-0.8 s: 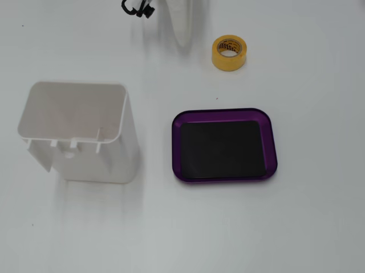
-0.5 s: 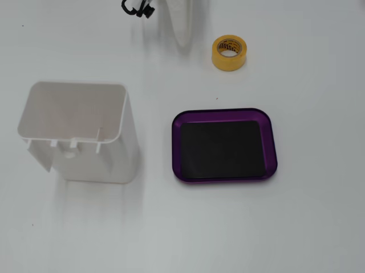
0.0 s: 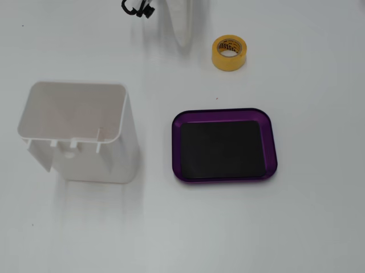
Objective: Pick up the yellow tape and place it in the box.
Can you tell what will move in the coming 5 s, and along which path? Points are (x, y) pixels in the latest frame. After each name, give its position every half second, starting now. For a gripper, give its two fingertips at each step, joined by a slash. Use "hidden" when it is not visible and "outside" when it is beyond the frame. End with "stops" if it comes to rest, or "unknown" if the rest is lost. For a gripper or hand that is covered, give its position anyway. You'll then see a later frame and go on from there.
yellow tape roll: (229, 53) (229, 53) (229, 53) (229, 53) (229, 53) (229, 53) (229, 53) (229, 53) (225, 52) (224, 53) (219, 88)
white robot gripper: (182, 46)/(184, 44) (182, 46)/(184, 44) (182, 46)/(184, 44) (182, 46)/(184, 44) (182, 46)/(184, 44) (180, 45)/(181, 42) (196, 35)/(191, 27) (227, 33)/(211, 15) (224, 50)/(209, 30) (220, 53)/(215, 43) (217, 87)/(214, 80)

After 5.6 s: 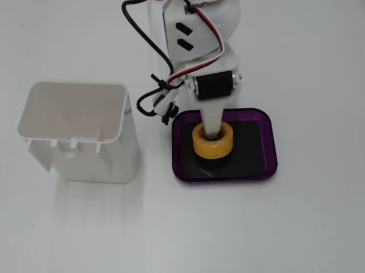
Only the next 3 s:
white robot gripper: (212, 138)/(210, 130) (213, 143)/(210, 119) outside outside (165, 52)/(168, 48) (168, 47)/(170, 44) (171, 43)/(172, 40)

